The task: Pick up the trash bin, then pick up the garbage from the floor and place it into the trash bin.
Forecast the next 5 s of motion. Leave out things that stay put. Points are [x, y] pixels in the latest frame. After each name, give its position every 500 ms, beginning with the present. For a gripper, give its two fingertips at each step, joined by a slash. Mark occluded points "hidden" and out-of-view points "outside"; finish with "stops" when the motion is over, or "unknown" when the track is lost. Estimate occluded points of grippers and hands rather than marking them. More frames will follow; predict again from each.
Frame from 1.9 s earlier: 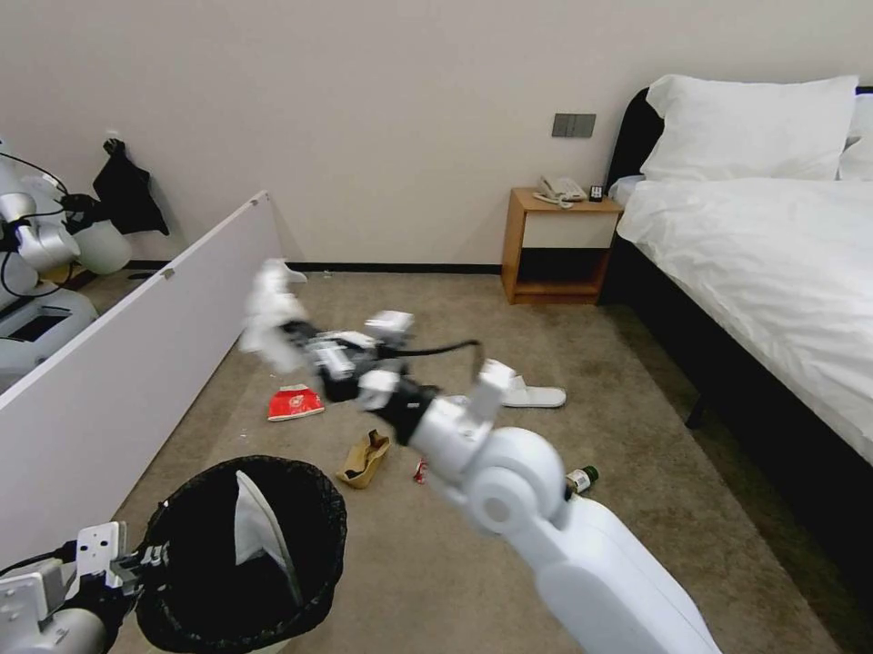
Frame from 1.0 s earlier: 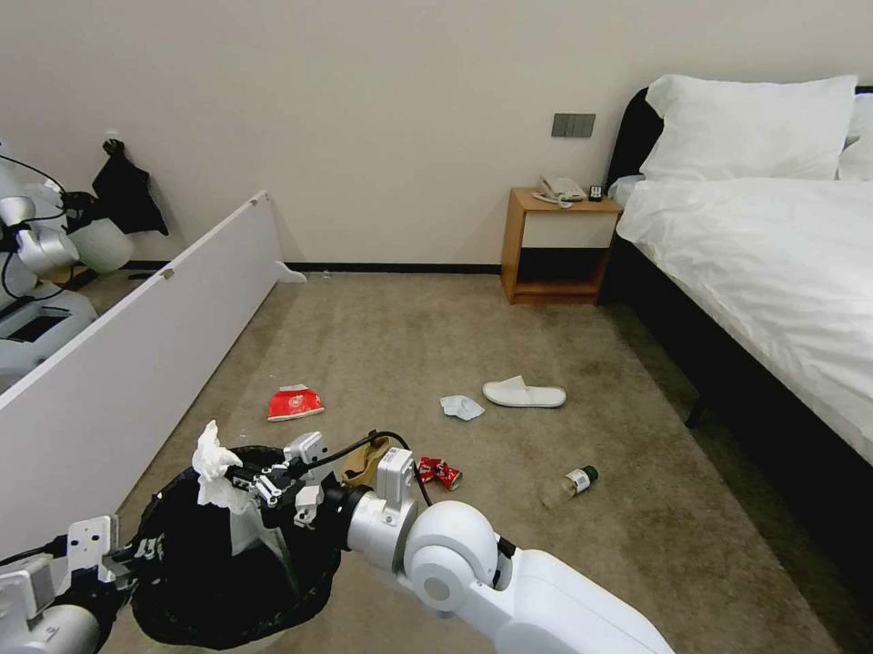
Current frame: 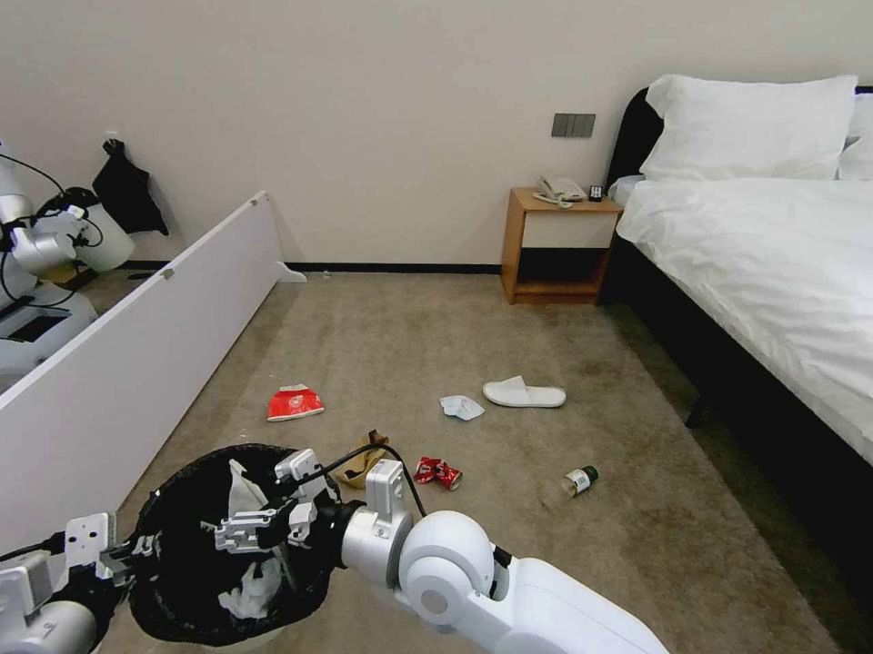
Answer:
trash bin with black liner: [233, 548] [232, 547] [232, 548] [232, 559] [217, 570] [196, 573] [185, 571] stops
crumpled white tissue: [251, 590] [247, 585] [245, 582] [246, 593] [232, 605] [215, 607] [208, 603] stops
plastic bottle with green cap: [569, 488] [569, 488] [569, 488] [569, 488] [569, 488] [569, 488] [572, 495] [576, 508] [579, 522] [585, 538] [590, 555]
crushed red soda can: [438, 473] [438, 473] [438, 473] [438, 473] [438, 473] [438, 473] [438, 481] [439, 493] [438, 506] [440, 521] [441, 536]
brown paper bag: [363, 461] [363, 461] [363, 461] [363, 461] [363, 461] [363, 461] [362, 467] [360, 480] [358, 492] [357, 507] [354, 521]
white slipper: [259, 526] [258, 525] [257, 526] [257, 535] [242, 547] [221, 549] [211, 546] stops
robot's left gripper: [156, 527]/[159, 526] [155, 526]/[158, 526] [154, 524]/[158, 523] [156, 537]/[159, 536] [136, 551]/[140, 550] [116, 558]/[120, 557] [102, 560]/[106, 559] stops
robot's right gripper: [247, 480]/[194, 516] [249, 478]/[180, 524] [473, 389]/[422, 400] [748, 468]/[667, 467] [761, 538]/[674, 534] [744, 552]/[661, 548] [733, 554]/[654, 551] stops

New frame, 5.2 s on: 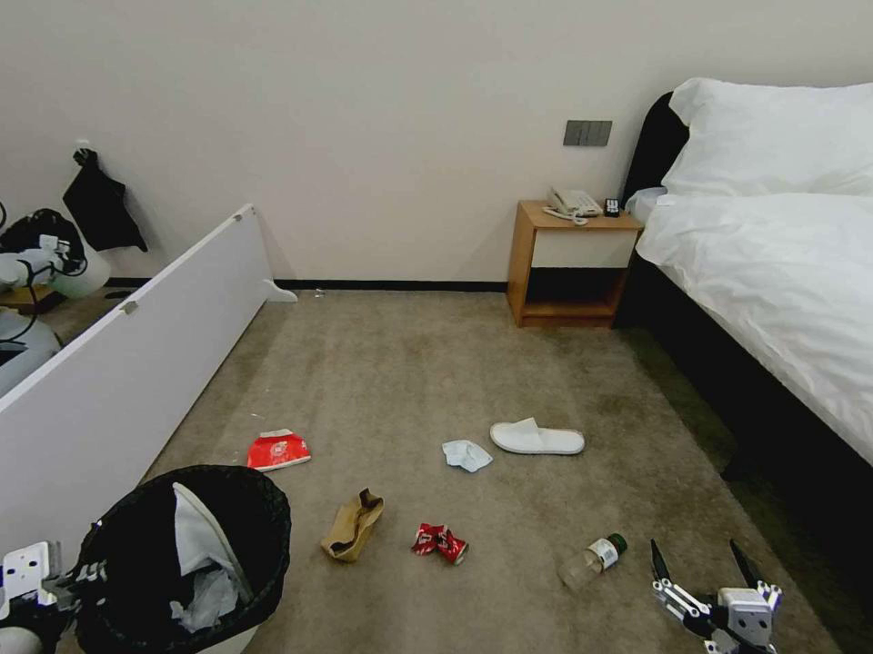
trash bin with black liner: [183, 570] [181, 570] [180, 570] [178, 572] [170, 573] [153, 574] [128, 580] [119, 583] stops
crumpled white tissue: [206, 601] [205, 601] [204, 602] [202, 603] [194, 605] [178, 607] [157, 616] stops
plastic bottle with green cap: [592, 561] [599, 580] [606, 604] [609, 615] stops
crushed red soda can: [441, 542] [441, 560] [442, 581] [442, 592] stops
brown paper bag: [353, 527] [351, 544] [347, 564] [345, 574] stops
white slipper: [209, 544] [207, 544] [206, 545] [204, 546] [197, 548] [181, 549] [157, 554] [149, 559] stops
robot's left gripper: [100, 558]/[103, 557] [98, 559]/[101, 558] [97, 560]/[101, 559] [94, 562]/[98, 560] [87, 565]/[91, 563] [68, 568]/[72, 566] [34, 582]/[39, 580] [20, 591]/[25, 589] stops
robot's right gripper: [734, 550]/[655, 548] [733, 549]/[655, 547] [733, 549]/[654, 547] [737, 547]/[658, 543] [736, 551]/[658, 543] [718, 596]/[649, 574] [687, 605]/[628, 578] [651, 622]/[598, 593] [644, 633]/[594, 599] [640, 633]/[593, 598] [620, 621]/[599, 604]

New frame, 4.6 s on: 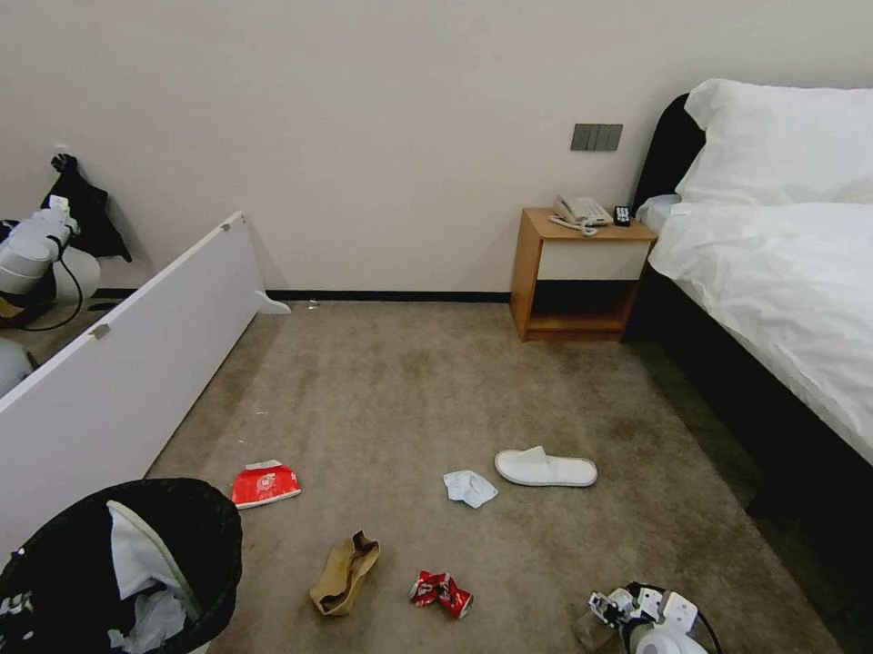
trash bin with black liner: [120, 583] [122, 582] [124, 580] [146, 572] [167, 563] [180, 554] [179, 547] [180, 542] [185, 547] [195, 550] [187, 553]
crumpled white tissue: [150, 620] [153, 619] [155, 617] [172, 606] [189, 594] [199, 584] [198, 576] [199, 571] [203, 577] [208, 585] [200, 589]
plastic bottle with green cap: [610, 616] [617, 613] [623, 610] [553, 493] [482, 376] [392, 323] [274, 368] [180, 412] [187, 469] [207, 568] [196, 585]
white slipper: [149, 559] [151, 557] [154, 556] [174, 545] [194, 535] [206, 526] [206, 520] [207, 516] [213, 519] [220, 523] [200, 532]
robot's left gripper: [22, 590]/[27, 588] [25, 590]/[29, 588] [28, 587]/[32, 585] [49, 586]/[53, 585] [84, 574]/[88, 572] [99, 530]/[103, 528] [98, 520]/[102, 519] [98, 521]/[101, 520] [105, 525]/[109, 524] [118, 530]/[121, 529] [113, 530]/[116, 529]
robot's right gripper: [637, 631]/[594, 599] [618, 619]/[600, 604] [624, 623]/[613, 614] [656, 502]/[643, 498] [550, 352]/[539, 356] [346, 296]/[335, 303] [212, 339]/[198, 348] [187, 416]/[173, 427] [188, 448]/[173, 461] [206, 442]/[158, 484] [217, 420]/[157, 470]

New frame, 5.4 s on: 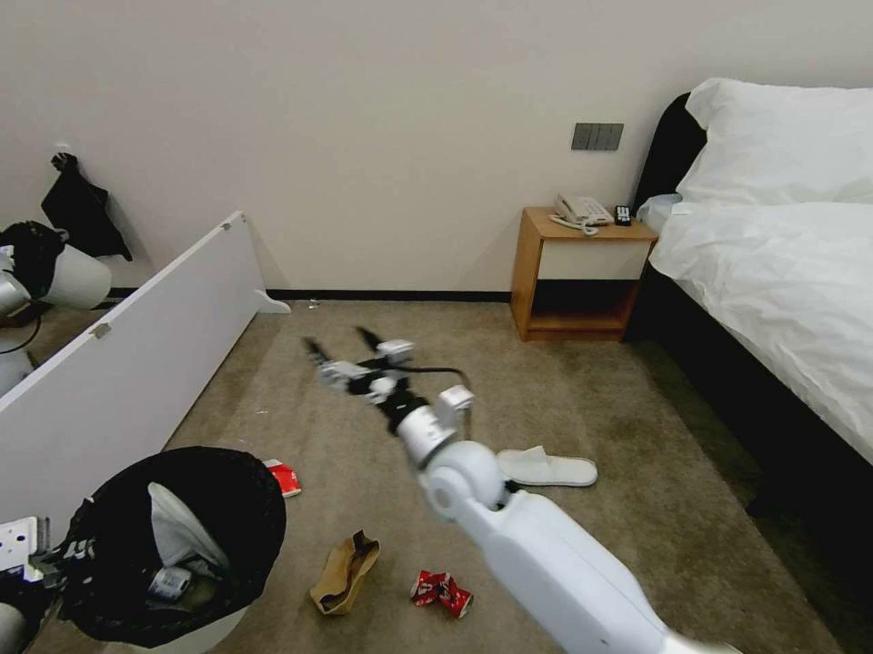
trash bin with black liner: [172, 553] [153, 555] [157, 549] [157, 548] [157, 548] [157, 547] [156, 545] [155, 545] [154, 544] [153, 544] [162, 546]
crumpled white tissue: [187, 590] [166, 593] [172, 586] [172, 585] [172, 585] [172, 584] [171, 582] [170, 582] [170, 582] [169, 582] [177, 584]
plastic bottle with green cap: [183, 587] [161, 591] [165, 585] [164, 584] [164, 583] [163, 583] [162, 581] [162, 580] [162, 580] [161, 580] [169, 583]
crushed red soda can: [442, 593] [442, 593] [442, 593] [442, 593] [442, 593] [442, 593] [442, 593] [443, 590] [444, 586] [445, 583] [383, 518]
white slipper: [184, 531] [162, 535] [168, 529] [167, 528] [167, 527] [166, 527] [165, 525] [165, 524] [164, 524] [164, 523] [173, 526]
robot's left gripper: [88, 534]/[92, 533] [64, 540]/[68, 539] [69, 534]/[73, 533] [69, 534]/[73, 533] [67, 533]/[71, 532] [65, 532]/[69, 531] [65, 530]/[69, 528] [64, 530]/[68, 528] [62, 528]/[66, 527] [64, 528]/[68, 527] [81, 528]/[85, 527]
robot's right gripper: [362, 332]/[310, 343] [492, 410]/[444, 411] [506, 465]/[464, 482] [500, 533]/[465, 564] [495, 550]/[460, 581] [467, 568]/[431, 600] [473, 580]/[438, 611] [474, 585]/[440, 616] [463, 593]/[443, 611] [464, 590]/[446, 606] [471, 508]/[452, 523]

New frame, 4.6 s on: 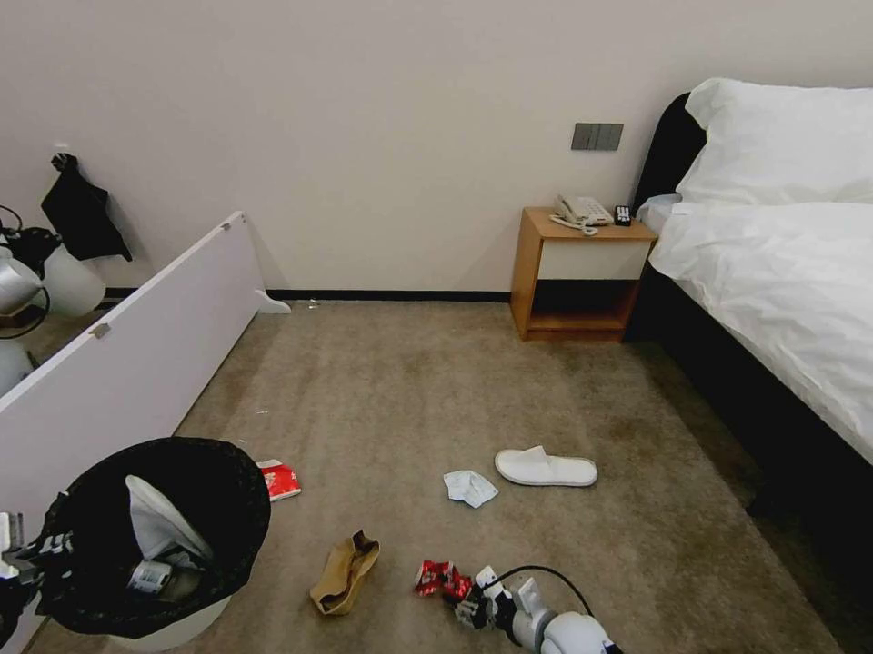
trash bin with black liner: [153, 544] [165, 547] [177, 550] [184, 551] [185, 550] [186, 549] [187, 549] [180, 546] [154, 550] [128, 552] [123, 552]
crumpled white tissue: [169, 582] [179, 584] [189, 587] [195, 588] [195, 587] [195, 586] hidden hidden hidden hidden hidden
plastic bottle with green cap: [161, 580] [171, 583] [182, 586] [188, 587] [188, 586] [188, 585] [191, 583] [186, 580] [161, 586] [136, 589] [133, 589]
crushed red soda can: [445, 582] [368, 503] [290, 424] [235, 391] [212, 430] [188, 469] [218, 575] [213, 571] [192, 575] [169, 575] [166, 575]
white slipper: [164, 523] [176, 527] [188, 531] [195, 533] [196, 532] [196, 531] [205, 525] [199, 520] [173, 525] [146, 526] [143, 526]
robot's left gripper: [65, 529]/[69, 527] [86, 531]/[90, 530] [103, 530]/[107, 529] [101, 532]/[105, 531] [101, 529]/[105, 528] [101, 527]/[105, 526] [104, 528]/[108, 527] [95, 527]/[99, 526] [64, 535]/[69, 534] [33, 540]/[37, 539] [16, 545]/[20, 543]
robot's right gripper: [466, 583]/[447, 599] [469, 481]/[450, 497] [397, 399]/[375, 422] [244, 396]/[216, 427] [209, 460]/[179, 494] [225, 467]/[196, 499] [237, 463]/[184, 525] [252, 412]/[195, 465] [383, 336]/[333, 352] [428, 411]/[380, 419] [412, 492]/[364, 495]

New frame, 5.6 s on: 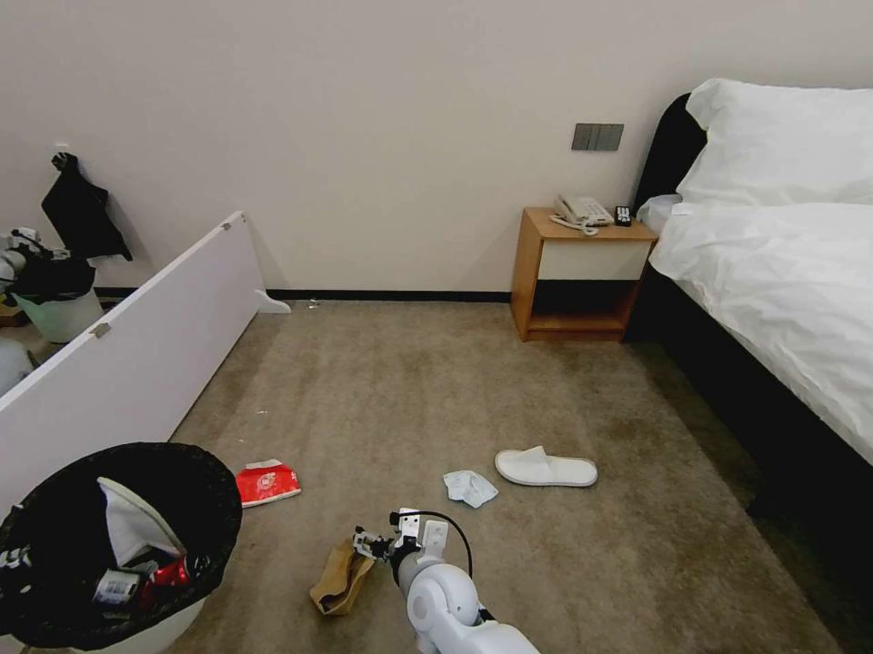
robot's right gripper: [403, 538]/[357, 532] [407, 554]/[364, 544] [427, 570]/[384, 561] [402, 569]/[359, 567] [407, 575]/[362, 578] [413, 570]/[374, 572] [411, 567]/[368, 569] [403, 554]/[359, 565] [400, 542]/[357, 554] [408, 544]/[366, 552] [408, 540]/[382, 542]

